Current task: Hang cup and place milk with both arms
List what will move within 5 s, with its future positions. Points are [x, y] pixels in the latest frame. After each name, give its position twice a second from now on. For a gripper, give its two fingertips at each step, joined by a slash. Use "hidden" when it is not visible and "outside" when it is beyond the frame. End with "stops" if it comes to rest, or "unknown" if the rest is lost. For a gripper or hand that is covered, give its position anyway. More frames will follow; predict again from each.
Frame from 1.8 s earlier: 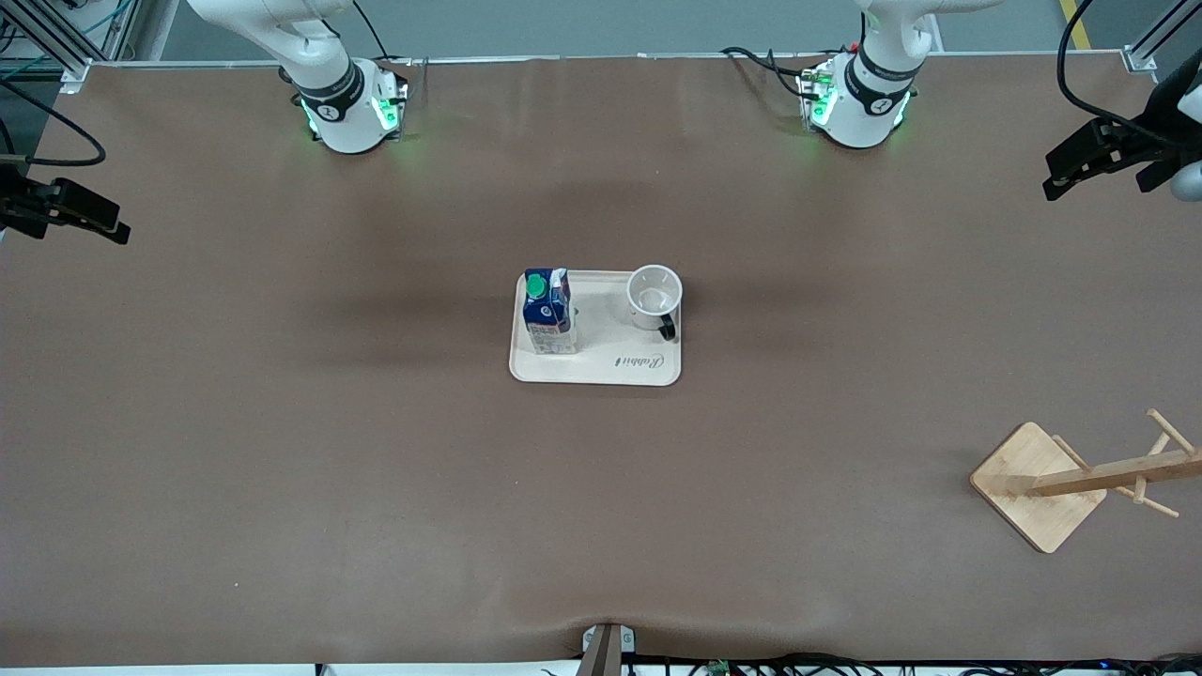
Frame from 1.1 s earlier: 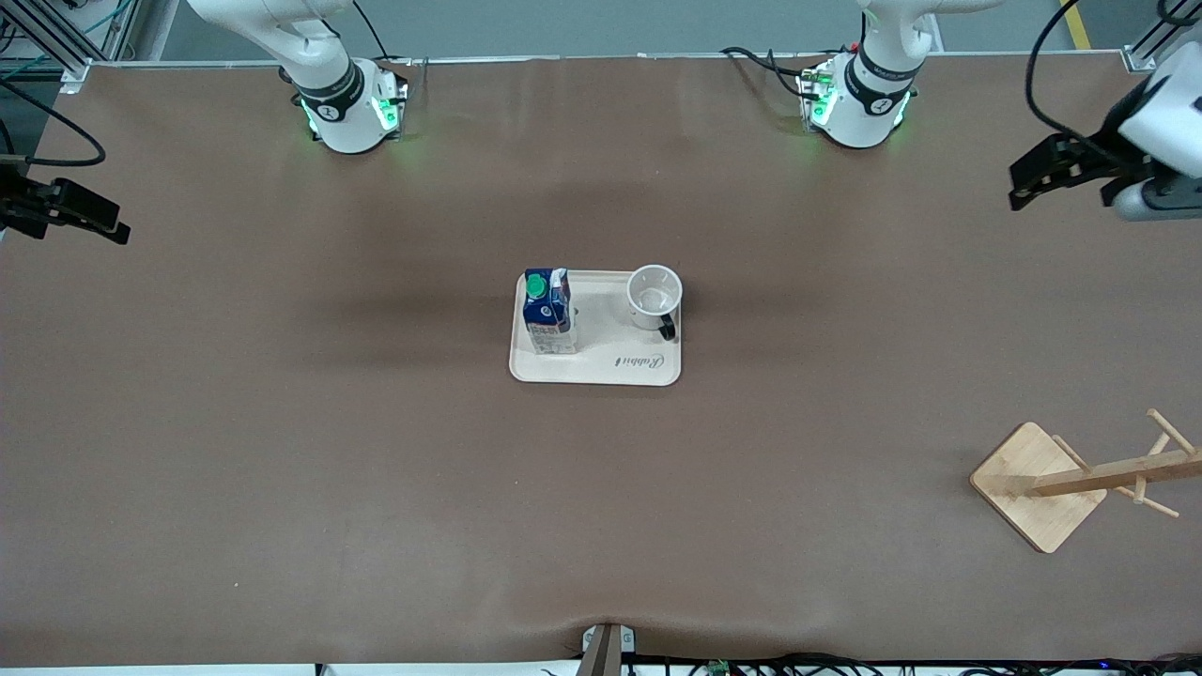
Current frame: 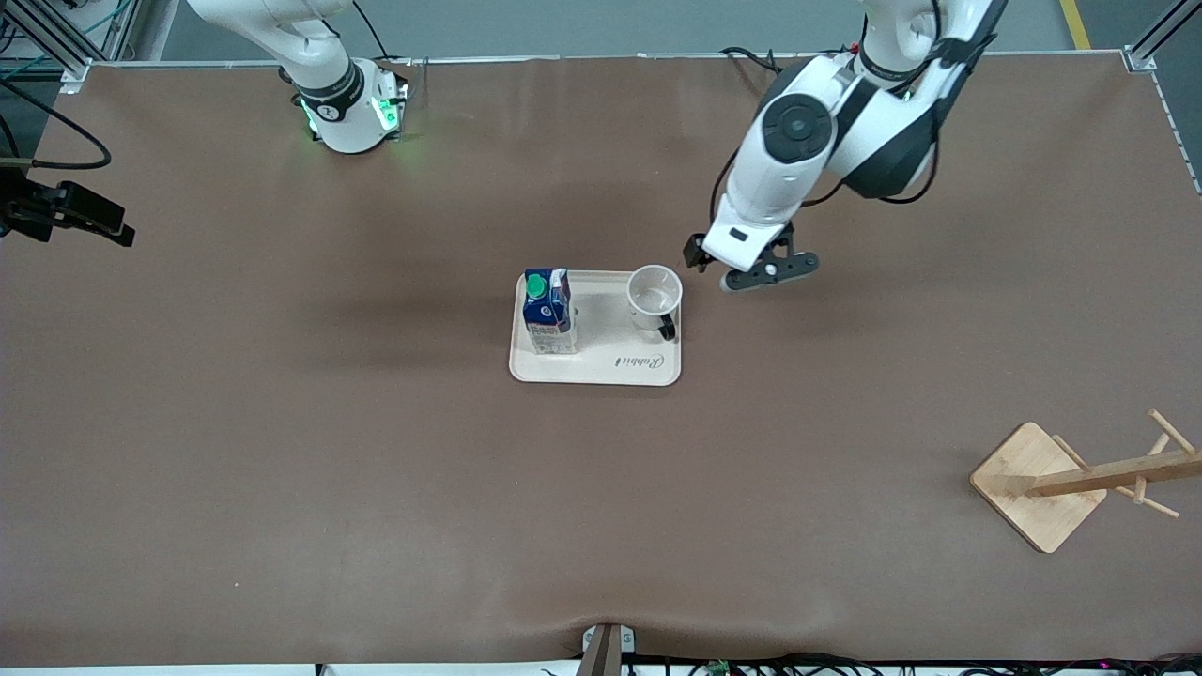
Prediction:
white smiley cup with black handle: [654, 299] [654, 299] [654, 299] [657, 310] [722, 320] [795, 326] [943, 301] [1074, 290] [1127, 328] [1136, 352] [1145, 363]
robot's left gripper: [703, 266]/[756, 254] [672, 282]/[717, 267] [664, 287]/[696, 274] [674, 299]/[677, 298] [709, 320]/[713, 319] [830, 317]/[834, 317] [980, 301]/[985, 301] [1121, 298]/[1126, 300] [1175, 343]/[1180, 345] [1181, 366]/[1187, 369] [1191, 380]/[1197, 382]
robot's right gripper: [53, 234]/[129, 239] [50, 241]/[127, 245] [83, 260]/[160, 260] [111, 273]/[183, 272] [154, 313]/[220, 312] [223, 318]/[286, 311] [315, 307]/[377, 299] [428, 316]/[488, 304] [495, 319]/[551, 308] [511, 309]/[567, 298] [511, 291]/[565, 279]

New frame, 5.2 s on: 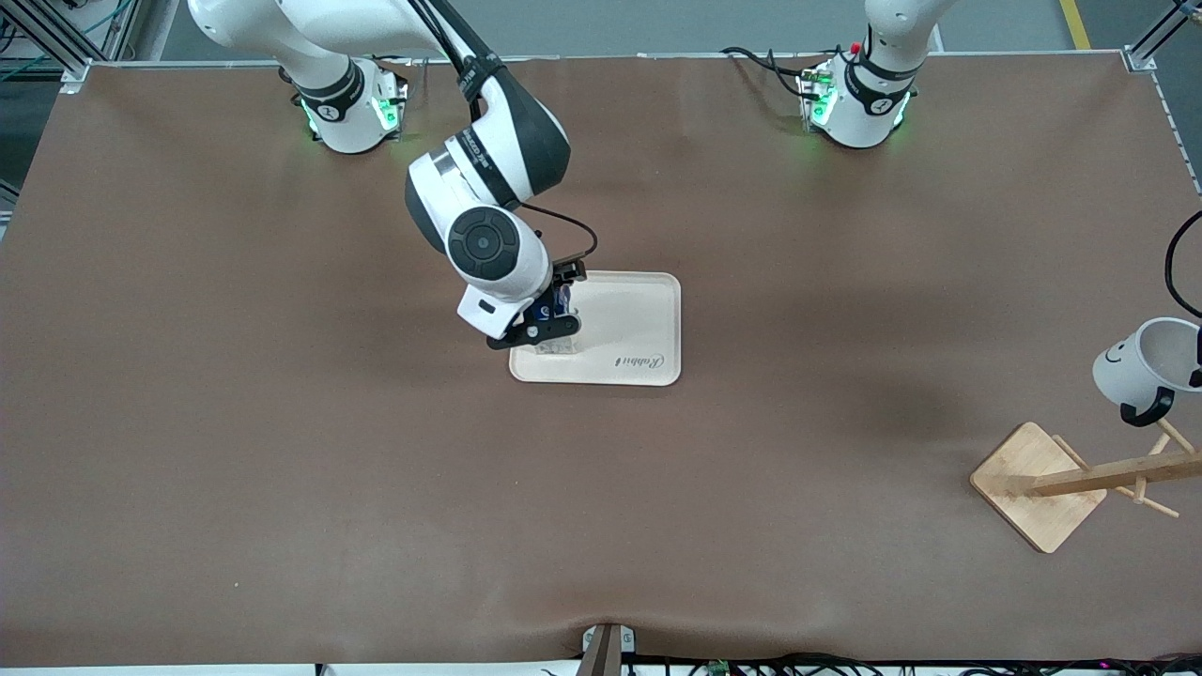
blue and white milk carton: [550, 312] [555, 314] [552, 316] [505, 317] [458, 319] [386, 325] [311, 332] [270, 331] [261, 329] stops
white smiley cup with black handle: [1149, 368] [1136, 419] [1125, 460] [1126, 447] [1127, 433] stops
robot's left gripper: [1198, 382]/outside outside [1191, 390]/outside [1138, 357]/outside [1119, 321]/[1200, 312] [1114, 302]/[1200, 291] [1084, 280]/[1176, 270] [1072, 251]/[1163, 241] [1054, 226]/[1142, 220] [1043, 217]/[1129, 213] [1039, 217]/[1124, 214]
robot's right gripper: [512, 291]/[567, 279] [532, 294]/[573, 285] [530, 293]/[560, 288] [519, 294]/[549, 295] [430, 296]/[462, 299] [326, 305]/[358, 309] [265, 309]/[298, 312] [212, 313]/[243, 313] [226, 309]/[254, 307] [212, 306]/[240, 305] [210, 301]/[256, 300]

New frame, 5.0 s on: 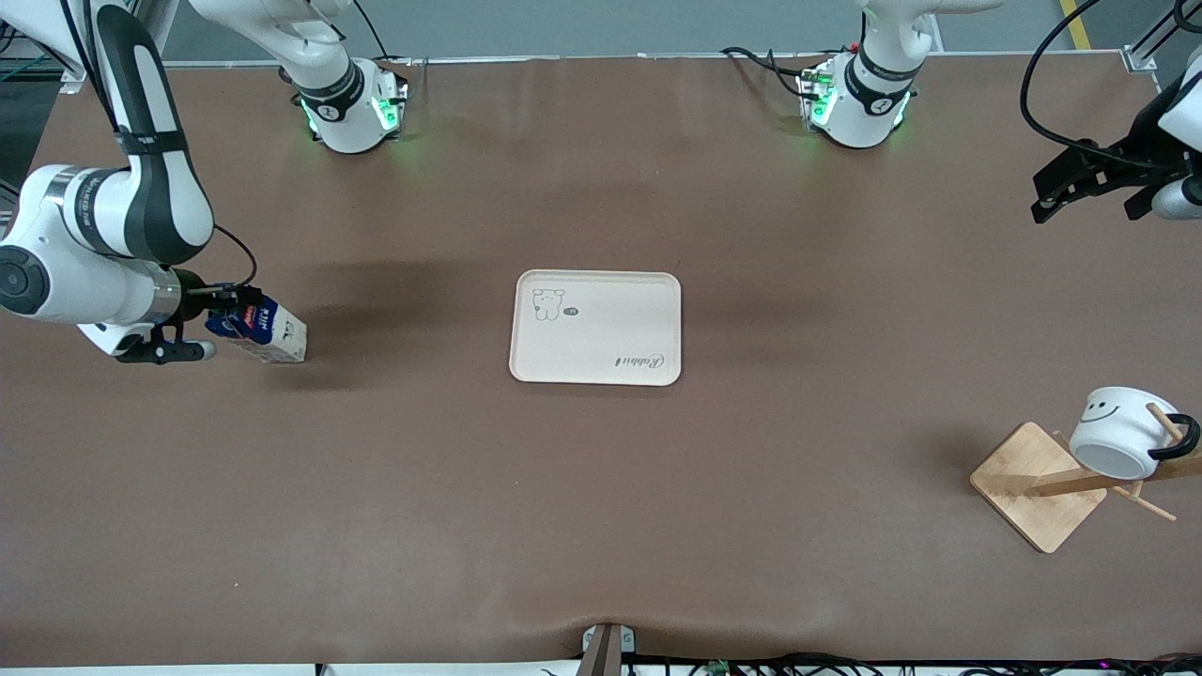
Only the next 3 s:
robot's right gripper: [209, 301]/[256, 299] [199, 298]/[252, 295] [128, 323]/[192, 318] [27, 325]/[110, 319] [43, 252]/[121, 247] [29, 217]/[112, 209] [12, 214]/[96, 209]

